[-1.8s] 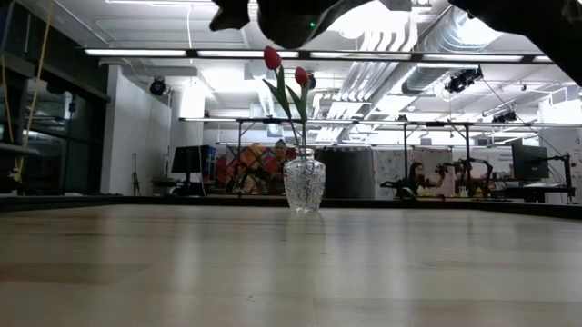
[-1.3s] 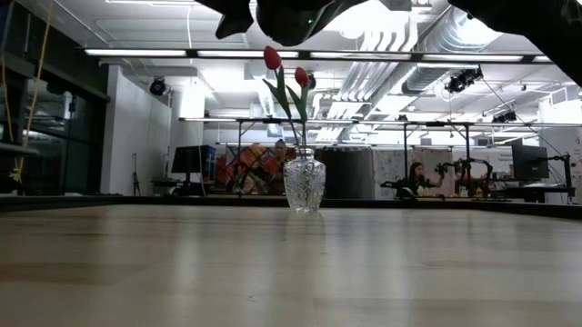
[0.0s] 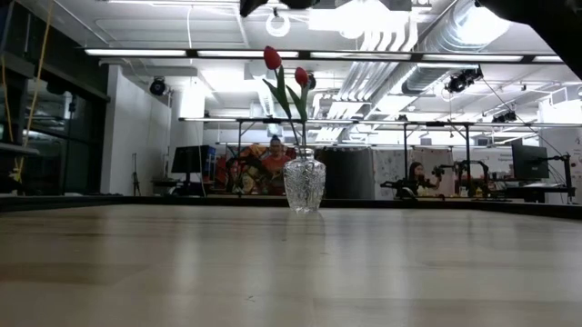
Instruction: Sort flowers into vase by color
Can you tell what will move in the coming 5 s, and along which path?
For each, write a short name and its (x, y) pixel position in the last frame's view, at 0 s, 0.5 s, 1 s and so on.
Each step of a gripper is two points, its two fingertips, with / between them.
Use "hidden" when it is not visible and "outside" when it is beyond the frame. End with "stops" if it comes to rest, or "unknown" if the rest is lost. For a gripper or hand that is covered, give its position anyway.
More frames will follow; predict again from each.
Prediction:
robot's left gripper: outside outside outside outside outside outside (157, 37)/(156, 36) (163, 59)/(163, 59) (163, 46)/(163, 46) (164, 48)/(163, 48) (149, 30)/(149, 30)
robot's right gripper: outside outside outside outside (126, 17)/(134, 45) (318, 191)/(306, 189) (391, 87)/(391, 88) (462, 48)/(462, 48) (411, 49)/(411, 49) (437, 128)/(437, 128) (464, 139)/(464, 139)

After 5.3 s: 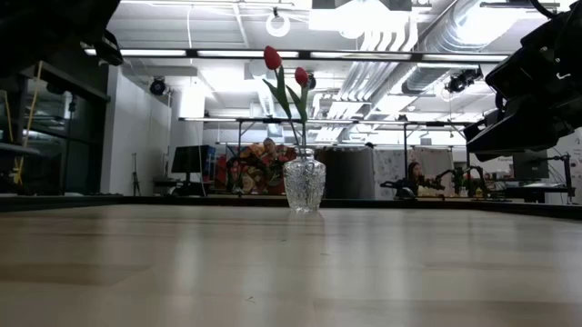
robot's left gripper: outside outside outside outside (137, 68)/(137, 68) (141, 71)/(141, 71) stops
robot's right gripper: (469, 150)/(469, 150) (478, 82)/(478, 82) (481, 48)/(481, 48) (481, 68)/(481, 68) stops

